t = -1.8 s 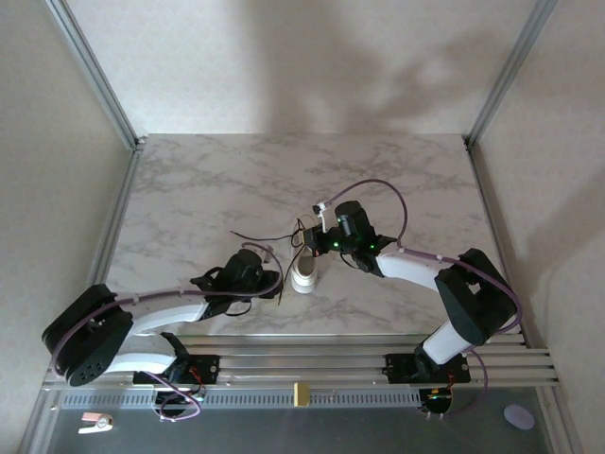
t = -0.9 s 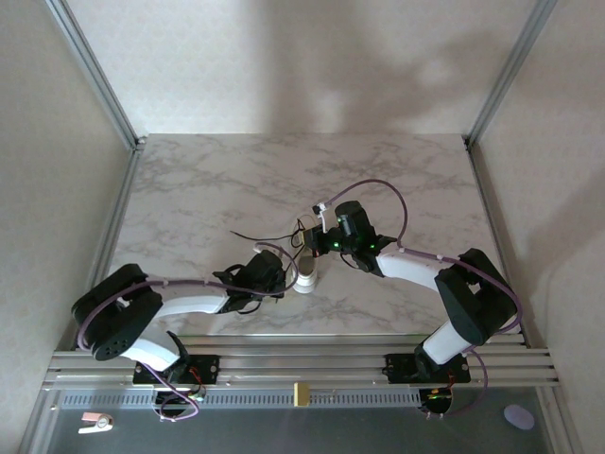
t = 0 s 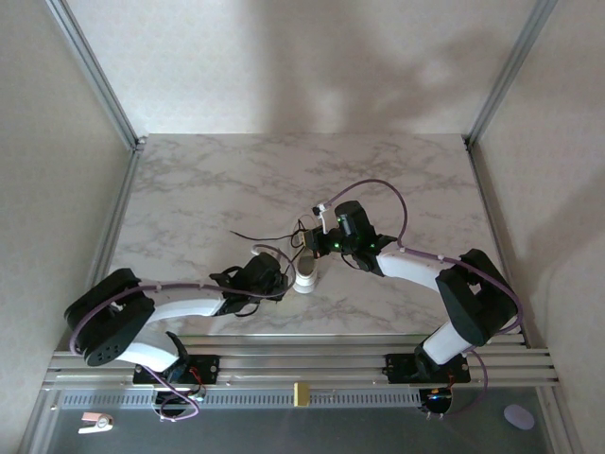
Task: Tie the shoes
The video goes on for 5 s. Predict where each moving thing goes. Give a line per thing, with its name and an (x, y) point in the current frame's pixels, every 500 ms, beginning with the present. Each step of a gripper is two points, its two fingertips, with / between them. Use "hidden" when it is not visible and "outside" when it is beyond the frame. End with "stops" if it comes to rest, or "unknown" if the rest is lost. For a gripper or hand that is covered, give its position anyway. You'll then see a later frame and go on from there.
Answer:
robot's left gripper: (275, 279)/(284, 280) (278, 278)/(285, 279) (266, 273)/(267, 273) (265, 271)/(266, 271) (270, 265)/(271, 265) (270, 239)/(270, 239) (270, 236)/(271, 235) (256, 242)/(270, 237) (281, 243)/(290, 239) (289, 243)/(298, 240) (288, 248)/(295, 246)

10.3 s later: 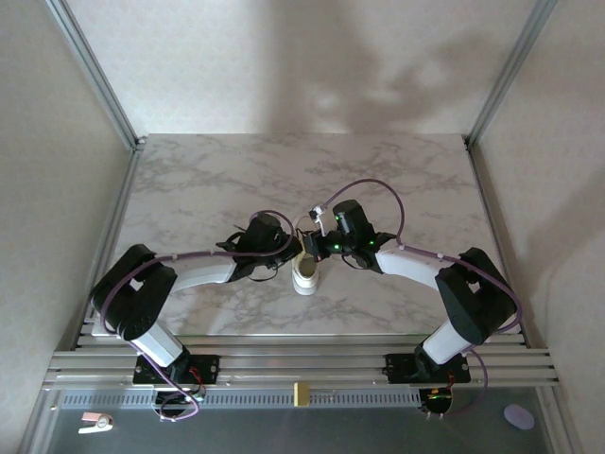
robot's left gripper: (296, 250)/(300, 247) (301, 246)/(301, 245) (296, 239)/(296, 239) (286, 244)/(286, 244) (285, 242)/(285, 242) (295, 243)/(297, 241) (290, 247)/(300, 241) (294, 244)/(299, 241) (292, 244)/(292, 244) (294, 255)/(294, 255) (289, 260)/(296, 256)

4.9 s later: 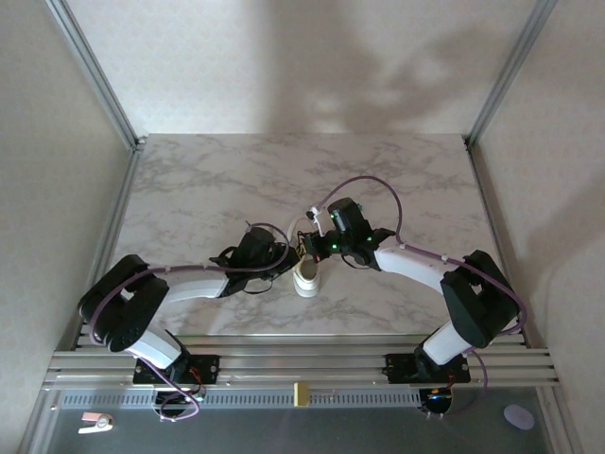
robot's left gripper: (293, 260)/(298, 257) (284, 253)/(288, 249) (295, 252)/(296, 251) (295, 254)/(297, 252) (295, 256)/(299, 252) (297, 258)/(302, 253) (300, 255)/(303, 252) (301, 250)/(301, 249) (291, 242)/(291, 242) (284, 249)/(285, 249) (282, 251)/(282, 251)

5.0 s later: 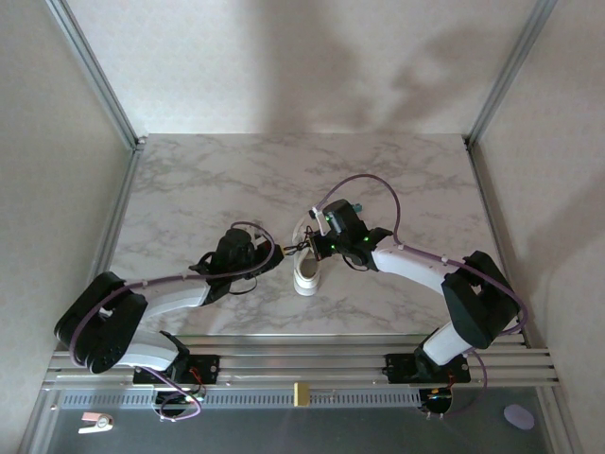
beige sneaker with black laces: (305, 255) (310, 260) (312, 262) (312, 262) (312, 262) (312, 262) (312, 262) (314, 262) (317, 262) (321, 262) (323, 262)
robot's left gripper: (282, 251)/(282, 251) (281, 251)/(281, 251) (282, 244)/(283, 244) (276, 254)/(285, 246) (290, 261)/(297, 250) (296, 260)/(302, 250) (301, 252)/(301, 251) (298, 246)/(298, 246) (290, 248)/(290, 248) (282, 250)/(283, 250) (303, 249)/(310, 242)
robot's right gripper: (314, 239)/(314, 239) (315, 248)/(315, 248) (320, 249)/(320, 249) (319, 250)/(319, 250) (318, 249)/(318, 249) (318, 250)/(318, 250) (317, 249)/(317, 249) (323, 248)/(323, 248) (329, 246)/(329, 246) stops

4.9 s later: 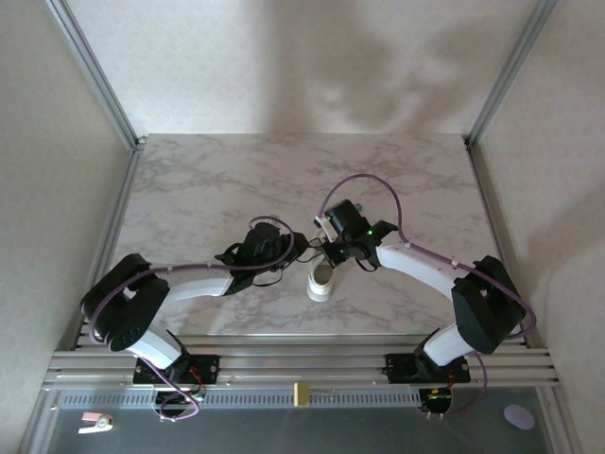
robot's left gripper: (300, 247)/(307, 241) (309, 252)/(312, 244) (311, 252)/(313, 243) (312, 245)/(314, 237) (314, 239)/(314, 239) (305, 240)/(306, 240) (297, 243)/(298, 243) (296, 241)/(299, 241) (242, 212)/(273, 203) (169, 231)/(205, 221) (157, 235)/(192, 226)
robot's right gripper: (330, 248)/(330, 248) (330, 249)/(330, 249) (330, 249)/(330, 249) (329, 249)/(329, 249) (330, 249)/(330, 249) (333, 245)/(333, 245) (337, 243)/(337, 243) (334, 244)/(335, 244) (360, 218)/(393, 216) (427, 220)/(459, 237) (412, 224)/(445, 232)

